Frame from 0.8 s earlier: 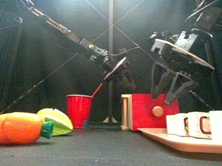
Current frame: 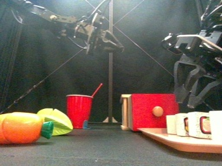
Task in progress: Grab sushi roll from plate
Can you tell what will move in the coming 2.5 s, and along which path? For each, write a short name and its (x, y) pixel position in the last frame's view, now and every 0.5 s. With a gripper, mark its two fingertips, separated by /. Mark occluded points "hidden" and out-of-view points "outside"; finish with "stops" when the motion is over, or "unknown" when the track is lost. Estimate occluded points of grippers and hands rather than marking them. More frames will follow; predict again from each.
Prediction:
white toy sushi roll: (176, 124) (176, 124) (176, 124) (176, 124) (176, 124) (174, 118)
left gripper: (124, 48)/(122, 52) (113, 46)/(111, 49) (102, 43)/(100, 46) (91, 40)/(89, 44) (90, 42)/(89, 46) (90, 43)/(89, 46)
right gripper: (179, 103)/(191, 107) (175, 109)/(188, 113) (172, 115)/(184, 119) (168, 122)/(180, 125) (170, 123)/(180, 125) (168, 116)/(178, 118)

